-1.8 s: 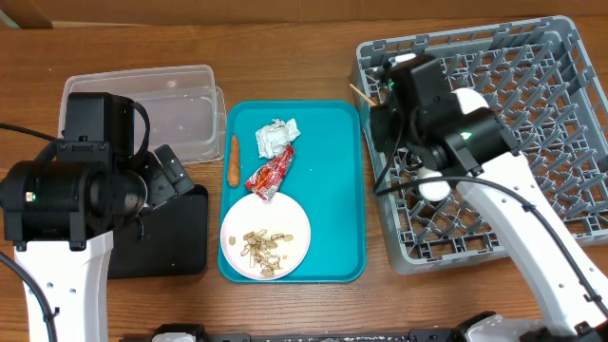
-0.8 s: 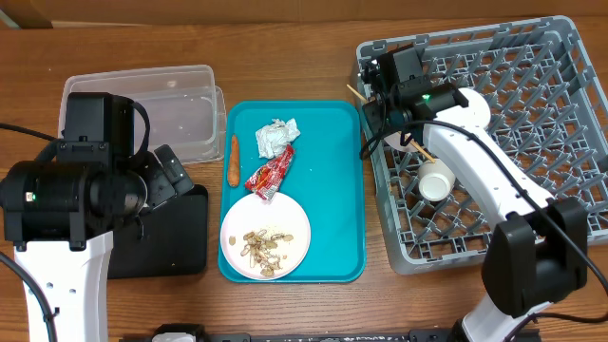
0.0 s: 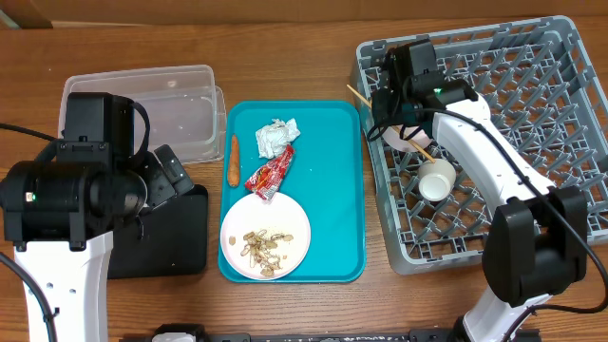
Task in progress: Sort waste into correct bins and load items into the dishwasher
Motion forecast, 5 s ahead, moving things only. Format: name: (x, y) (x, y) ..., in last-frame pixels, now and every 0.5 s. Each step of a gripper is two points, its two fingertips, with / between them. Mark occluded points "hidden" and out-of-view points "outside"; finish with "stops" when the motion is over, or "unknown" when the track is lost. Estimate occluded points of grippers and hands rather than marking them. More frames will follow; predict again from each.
robot's right gripper: (374, 110)/(391, 108) (378, 121)/(390, 117) (385, 125)/(385, 124) (380, 118)/(394, 116) (366, 112)/(383, 109) (348, 163)/(398, 122) (370, 166)/(425, 130) (437, 129)/(504, 110) (450, 187)/(509, 178) (433, 195)/(486, 185) (416, 201)/(464, 188)

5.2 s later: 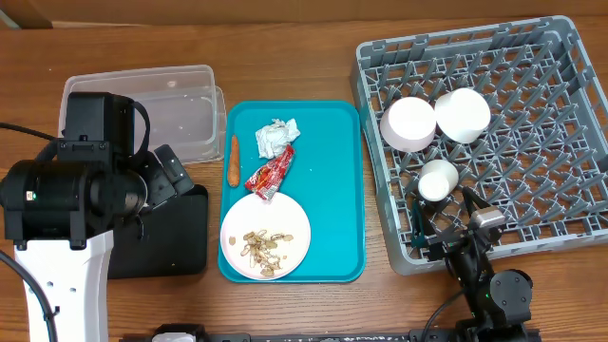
crumpled white napkin: (276, 137) (276, 137) (276, 137) (276, 137) (276, 137) (276, 137) (277, 137) (269, 124) (222, 127) (184, 129) (183, 130)
robot's left gripper: (121, 212)/(175, 178) (121, 212)/(175, 178) (121, 212)/(176, 178) (128, 213)/(181, 178) (189, 189)/(240, 165) (250, 152)/(280, 144) (260, 140)/(288, 136) (261, 124)/(261, 124) (147, 111)/(185, 95) (226, 117)/(270, 115) (267, 161)/(289, 167)

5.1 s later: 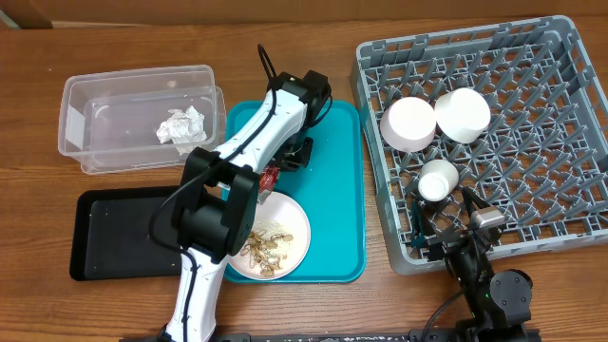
red snack wrapper: (271, 177) (233, 154) (155, 122) hidden (128, 125) stops
small carrot: hidden hidden (234, 161) (234, 161) hidden hidden hidden hidden hidden (237, 166) (211, 189)
robot's left gripper: (274, 166)/(281, 168) (241, 119)/(242, 119) (152, 90)/(185, 79) (213, 131)/(246, 127) (228, 181)/(258, 178) (227, 175)/(258, 170) (239, 177)/(261, 174) (242, 176)/(261, 173) (242, 169)/(257, 165) (242, 169)/(251, 167) (212, 198)/(222, 195)

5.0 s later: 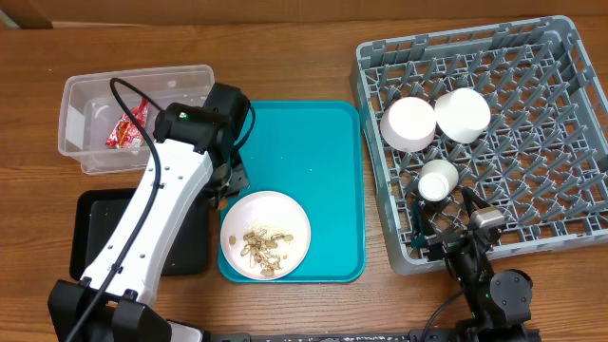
small carrot: (211, 189) (175, 224) (164, 242) hidden (164, 242) stops
pale pink plate: (265, 236) (265, 236) (265, 236) (265, 236) (265, 236) (265, 236) (272, 220) (275, 208) (270, 211) (257, 220) (226, 217)
peanut shells and rice: (265, 250) (265, 250) (265, 250) (265, 250) (265, 250) (267, 250) (266, 228) (264, 210) (259, 210) (244, 219) (211, 221)
robot's left gripper: (212, 198)/(222, 195) (179, 233)/(188, 227) (162, 246)/(189, 223) (240, 195)/(281, 195) (299, 242)/(327, 255) (304, 238)/(317, 244) (308, 229)/(316, 233) (311, 226)/(312, 226) (299, 233)/(299, 233) (296, 235)/(296, 236) (274, 224)/(274, 224)

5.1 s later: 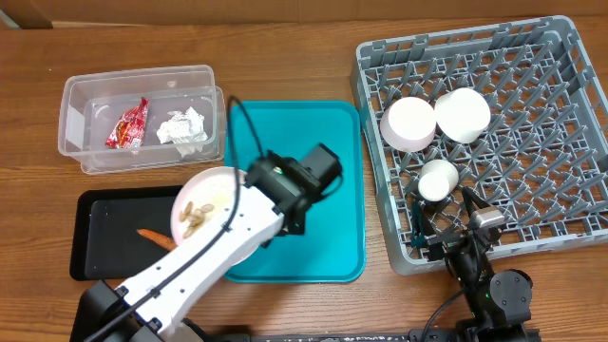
pale pink plate: (219, 216) (184, 213) (169, 204) (172, 204) (159, 202) (162, 210) (176, 171) (241, 112) (339, 79) (369, 102) (383, 111)
peanut shells and rice: (204, 221) (181, 235) (168, 240) (166, 245) (166, 245) (166, 243) (165, 240) stops
robot's left gripper: (265, 221)/(265, 221) (224, 201)/(224, 201) (197, 181)/(197, 180) (201, 179)/(201, 179) (167, 188)/(167, 188) (158, 208)/(158, 208) (159, 194)/(159, 194) (238, 122)/(238, 122) (382, 102)/(382, 102) (386, 105)/(386, 105) (372, 116)/(391, 112)

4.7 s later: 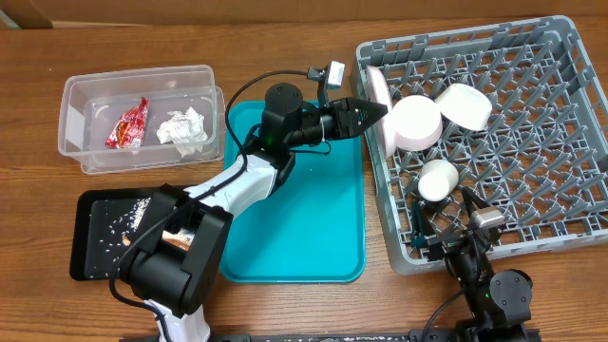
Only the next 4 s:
robot's left gripper: (380, 111)/(387, 109) (349, 131)/(373, 122) (236, 178)/(290, 188) (171, 215)/(234, 232) (154, 188)/(216, 201) (189, 199)/(240, 216) (202, 202)/(249, 221) stops

